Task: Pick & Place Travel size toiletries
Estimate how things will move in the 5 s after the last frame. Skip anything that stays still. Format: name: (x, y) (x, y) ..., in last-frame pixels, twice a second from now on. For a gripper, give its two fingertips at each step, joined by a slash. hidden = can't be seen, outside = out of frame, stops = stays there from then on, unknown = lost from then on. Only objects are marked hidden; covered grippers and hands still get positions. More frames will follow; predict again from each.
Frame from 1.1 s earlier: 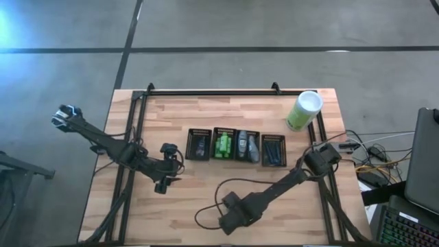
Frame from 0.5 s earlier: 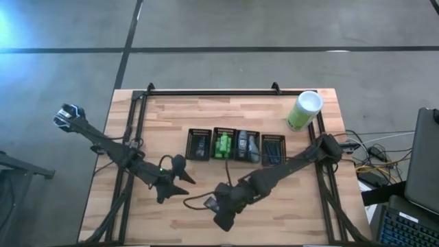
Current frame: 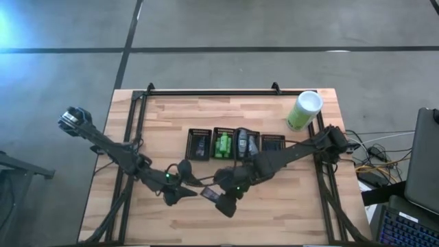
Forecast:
small dark toiletry bottle: (211, 196) (211, 196) (210, 196) (208, 191) (199, 167) (192, 144) (193, 144) (193, 146) stops
robot's left gripper: (202, 184)/(197, 194) (209, 186)/(204, 195) (210, 189)/(209, 192) (208, 188)/(208, 189) (196, 164)/(196, 164) (192, 150)/(192, 150) (194, 148)/(196, 148) (202, 152)/(206, 157) (197, 156)/(197, 167) (187, 156)/(184, 165) (167, 145)/(163, 154)
robot's right gripper: (220, 209)/(222, 204) (217, 206)/(219, 202) (217, 206)/(219, 202) (214, 203)/(218, 196) (225, 174)/(235, 163) (237, 147)/(252, 139) (236, 148)/(252, 140) (237, 154)/(251, 144) (237, 169)/(249, 157) (226, 175)/(231, 161) (262, 163)/(255, 150)

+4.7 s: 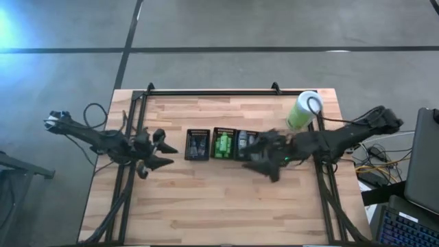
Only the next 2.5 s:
robot's left gripper: (177, 151)/(173, 160) (164, 142)/(160, 150) (164, 136)/(162, 144) (164, 133)/(163, 141) (166, 135)/(165, 143) (170, 140)/(170, 148)
robot's right gripper: (238, 168)/(237, 154) (274, 161)/(264, 148) (293, 163)/(279, 152) (294, 169)/(282, 155) (293, 170)/(281, 156) (283, 165)/(276, 151)

